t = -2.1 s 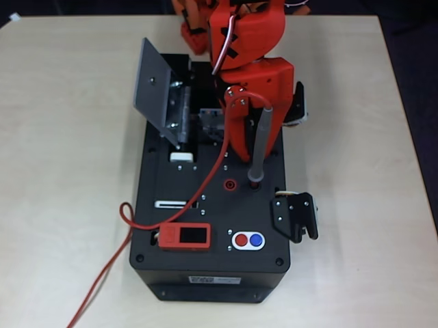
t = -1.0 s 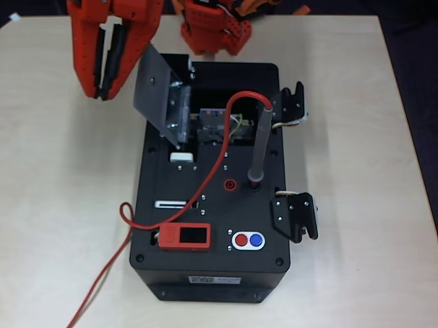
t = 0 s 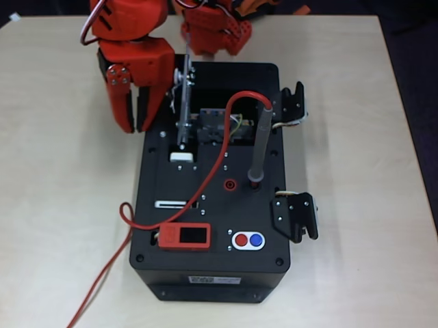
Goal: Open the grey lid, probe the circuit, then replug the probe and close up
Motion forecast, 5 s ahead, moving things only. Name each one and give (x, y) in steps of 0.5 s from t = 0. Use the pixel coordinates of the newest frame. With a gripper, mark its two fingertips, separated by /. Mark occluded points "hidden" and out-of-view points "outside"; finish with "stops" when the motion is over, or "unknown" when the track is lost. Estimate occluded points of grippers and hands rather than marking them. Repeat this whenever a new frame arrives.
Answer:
grey hinged lid: (185, 96) (206, 107) (223, 115) stops
orange robot gripper: (131, 133)/(141, 132) (171, 121)/(181, 121) (203, 112)/(214, 112) outside outside outside outside outside outside outside outside

